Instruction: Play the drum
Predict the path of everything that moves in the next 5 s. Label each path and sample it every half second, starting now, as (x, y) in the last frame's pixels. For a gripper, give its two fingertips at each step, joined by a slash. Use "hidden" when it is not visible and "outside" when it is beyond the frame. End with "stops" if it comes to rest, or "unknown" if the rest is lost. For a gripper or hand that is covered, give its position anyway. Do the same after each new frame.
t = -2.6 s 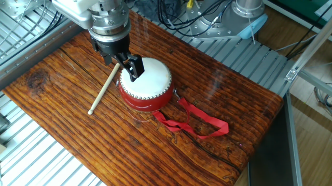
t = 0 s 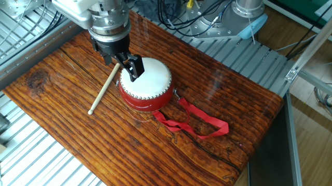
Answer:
gripper: (132, 77)/(110, 62) (132, 77)/(110, 62) (132, 77)/(110, 62) (118, 73)/(118, 73) (109, 75)/(108, 75) (106, 68)/(106, 68) (99, 66)/(99, 65) (98, 67)/(98, 67) (99, 68)/(99, 68) (98, 69)/(98, 69) (92, 62)/(91, 62)

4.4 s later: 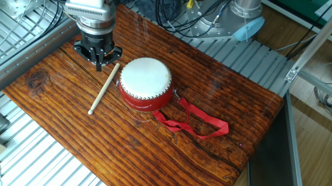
gripper: (99, 69)/(99, 69) (93, 65)/(93, 65) (90, 59)/(90, 59) (90, 60)/(88, 59) (101, 67)/(99, 67) (102, 71)/(98, 70) (105, 74)/(99, 73) (105, 80)/(97, 79) (106, 87)/(97, 85) (109, 86)/(100, 85) (112, 81)/(103, 80)

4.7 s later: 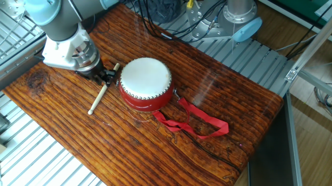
wooden drumstick: (104, 88) (104, 88) (104, 88) (104, 88) (104, 89) (99, 89) (93, 92) (92, 96) (91, 97) (97, 96) (101, 92)
gripper: (109, 85)/(101, 84) (112, 80)/(104, 79) (114, 77)/(106, 76) (115, 75)/(108, 75) (113, 77)/(109, 77) (105, 75)/(105, 75) (99, 76)/(98, 76) (93, 81)/(92, 81) (89, 86)/(88, 86) (92, 86)/(92, 86) (91, 81)/(91, 82)

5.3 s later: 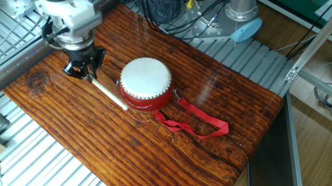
wooden drumstick: (104, 90) (107, 83) (111, 74) (114, 69) (116, 65) (114, 66) (110, 67) (109, 64) (110, 57) (100, 52) (97, 52)
gripper: (92, 79)/(92, 79) (93, 72)/(93, 73) (96, 64)/(96, 64) (100, 56)/(99, 56) (101, 55)/(101, 55) (98, 55)/(97, 55) (94, 59)/(94, 59) (93, 55)/(92, 55) (94, 47)/(93, 47) (83, 40)/(83, 40) (83, 41)/(83, 42)

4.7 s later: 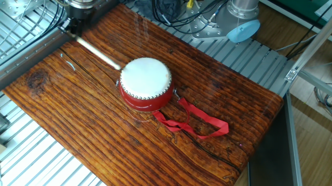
wooden drumstick: (93, 50) (100, 54) (112, 56) (123, 58) (129, 58) (122, 59) (108, 59) (111, 60) (119, 61) (120, 63) (111, 64)
gripper: (77, 38)/(77, 38) (87, 43)/(87, 43) (101, 46)/(100, 46) (111, 47)/(111, 47) (116, 47)/(116, 47) (112, 47)/(111, 48) (102, 48)/(102, 48) (94, 44)/(94, 44) (111, 47)/(110, 47) (113, 48)/(112, 48) (82, 49)/(82, 49)

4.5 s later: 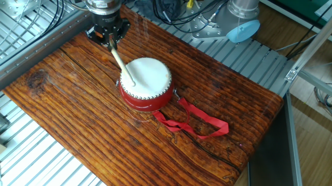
wooden drumstick: (120, 63) (111, 64) (102, 66) (117, 66) (125, 62) (128, 59) (115, 59) (124, 60) (122, 62) (113, 65) (103, 69)
gripper: (112, 48)/(112, 48) (80, 49)/(80, 49) (84, 52)/(84, 52) (110, 54)/(110, 54) (118, 49)/(117, 49) (119, 46)/(119, 46) (103, 46)/(103, 46) (114, 47)/(114, 47) (119, 50)/(119, 50) (115, 53)/(115, 53) (106, 57)/(106, 57)

